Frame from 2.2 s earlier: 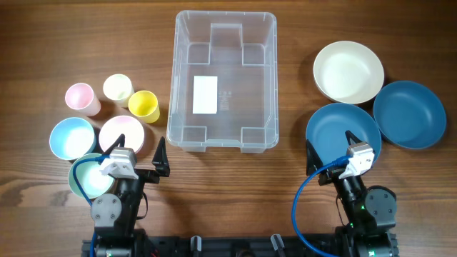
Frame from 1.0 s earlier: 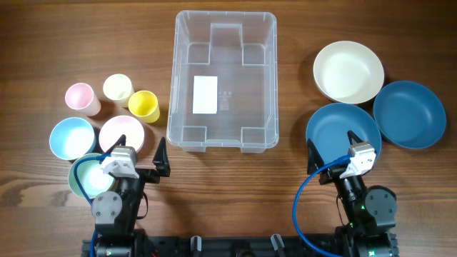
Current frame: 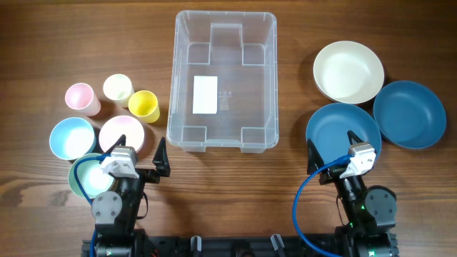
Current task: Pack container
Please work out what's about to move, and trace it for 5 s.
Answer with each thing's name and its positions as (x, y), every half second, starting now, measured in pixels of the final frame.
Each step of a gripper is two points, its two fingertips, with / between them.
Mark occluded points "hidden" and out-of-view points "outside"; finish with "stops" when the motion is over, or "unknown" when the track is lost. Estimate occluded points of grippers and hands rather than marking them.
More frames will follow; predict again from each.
large dark blue bowl: (343, 138) (343, 138) (343, 138) (343, 138) (343, 138) (343, 138) (340, 137) (338, 136) (330, 112) (319, 74) (294, 56)
large cream bowl: (348, 72) (348, 72) (348, 72) (348, 72) (348, 72) (348, 72) (348, 72) (348, 71) (349, 68) (351, 62) (352, 58)
robot's left gripper: (126, 136)/(162, 138) (125, 134)/(161, 137) (116, 114)/(154, 112) (119, 92)/(157, 88) (117, 93)/(153, 86) (117, 92)/(153, 85) (117, 91)/(153, 84) (116, 90)/(153, 83) (116, 90)/(153, 83) (116, 90)/(153, 83) (112, 91)/(148, 82)
robot's right gripper: (310, 139)/(347, 131) (310, 139)/(346, 133) (314, 129)/(352, 129) (342, 118)/(377, 138) (350, 146)/(377, 172) (354, 149)/(378, 176) (359, 148)/(371, 161) (360, 152)/(367, 161) (360, 154)/(360, 155) (373, 112)/(374, 112) (306, 35)/(307, 35)

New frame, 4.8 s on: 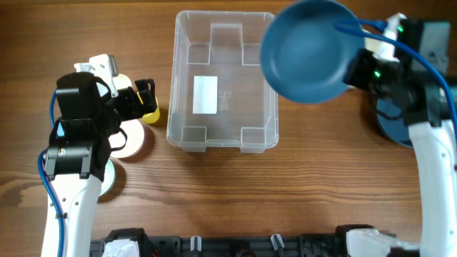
large dark blue bowl: (312, 51) (268, 63) (224, 75) (226, 81) stops
large cream bowl: (352, 58) (352, 57) (352, 57) (352, 57) (352, 57) (352, 57) (352, 57) (329, 61) (320, 66) (310, 31) (224, 67)
robot's left gripper: (115, 90)/(152, 83) (112, 91)/(148, 82) (111, 91)/(147, 82) (109, 89)/(145, 80) (109, 89)/(145, 79) (108, 88)/(145, 79) stops
robot's right gripper: (345, 61)/(346, 61) (258, 43)/(258, 43) (249, 44)/(259, 44) (375, 22)/(399, 40) (347, 75)/(367, 95) (341, 70)/(357, 92) (335, 79)/(349, 102) (341, 91)/(343, 93) (340, 90)/(340, 90) (336, 33)/(336, 33) (260, 66)/(260, 66)

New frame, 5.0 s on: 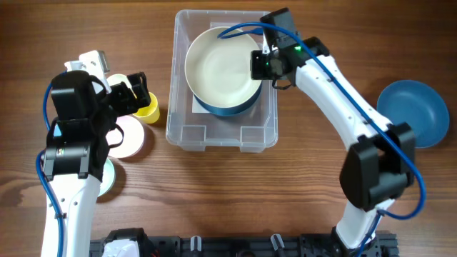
large cream bowl: (224, 67) (227, 83) stops
large dark blue bowl: (413, 114) (413, 114) (413, 114) (413, 114) (413, 114) (403, 119) (382, 113) (331, 73) (250, 55) (228, 77) (228, 79)
robot's left gripper: (106, 86)/(143, 76) (106, 85)/(143, 76) (105, 81)/(142, 72) (105, 81)/(142, 72) (105, 82)/(142, 73) (105, 82)/(142, 73) (105, 82)/(142, 73) (105, 82)/(142, 73) (105, 87)/(142, 77) (109, 82)/(146, 73) (176, 84)/(214, 90)
robot's right gripper: (260, 66)/(260, 66) (287, 55)/(304, 60) (408, 88)/(420, 127) (383, 117)/(389, 151) (392, 125)/(390, 155) (384, 146)/(384, 155) (382, 146)/(382, 147) (359, 83)/(359, 84) (271, 62)/(272, 62) (251, 70)/(268, 70) (334, 58)/(355, 65)

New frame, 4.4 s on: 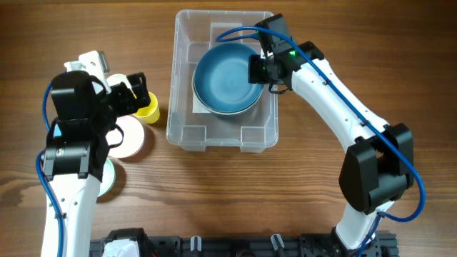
large cream bowl: (227, 83) (227, 83) (228, 82) (229, 78) (231, 71) stops
pink cup: hidden hidden (83, 99) (83, 99) (83, 99) (83, 99) hidden hidden (83, 99) (82, 91) (81, 77)
robot's left gripper: (106, 86)/(143, 76) (155, 81)/(194, 84) (216, 113)/(229, 117) (222, 120)/(230, 123) (222, 104)/(240, 111) (212, 102)/(241, 112) (102, 77)/(142, 67) (58, 94)/(92, 69) (51, 123)/(75, 98) (58, 111)/(76, 95) (79, 105)/(84, 102)
robot's right gripper: (251, 71)/(267, 72) (320, 53)/(341, 59) (339, 63)/(360, 70) (339, 63)/(360, 70) (340, 63)/(360, 70) (339, 64)/(360, 71) (330, 65)/(364, 75) (329, 68)/(363, 78) stops

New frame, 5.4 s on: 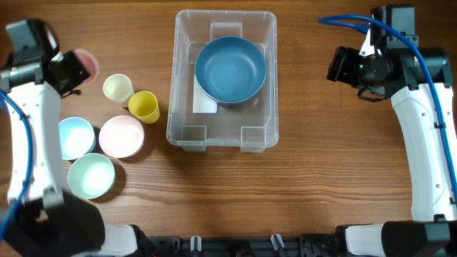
pink cup: (81, 66) (177, 93) (254, 117) (254, 127) stops
cream cup: (119, 90) (119, 90) (119, 90) (119, 90) (119, 90) (119, 90) (119, 90) (119, 59) (265, 95) (260, 106) (256, 118)
robot's left gripper: (75, 74)/(75, 74) (226, 80)/(226, 80) (241, 121)/(242, 121) (240, 126)/(247, 126) (183, 73)/(203, 70) (89, 86)/(107, 72) (111, 99)/(114, 96) (115, 67)/(115, 67) (256, 100)/(256, 100) (248, 120)/(248, 120) (242, 120)/(242, 120)
robot's right gripper: (332, 68)/(362, 78) (345, 72)/(376, 85) (345, 73)/(376, 85) stops

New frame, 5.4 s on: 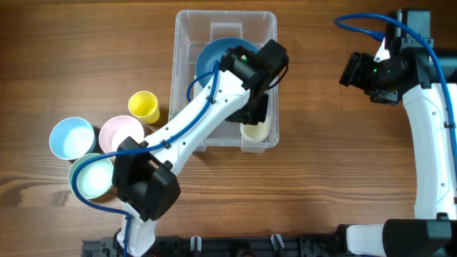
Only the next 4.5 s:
yellow cup: (144, 107) (144, 107) (144, 107) (144, 107) (146, 99) (180, 77) (238, 99) (258, 119) (257, 124) (256, 125)
robot's left gripper: (237, 118)/(248, 120) (164, 82)/(187, 77) (110, 108)/(132, 96) (119, 115)/(140, 106) (136, 113)/(136, 113) (168, 75)/(168, 75) (247, 114)/(247, 114) (243, 120)/(245, 120) (216, 107)/(235, 108) (92, 105)/(113, 90)

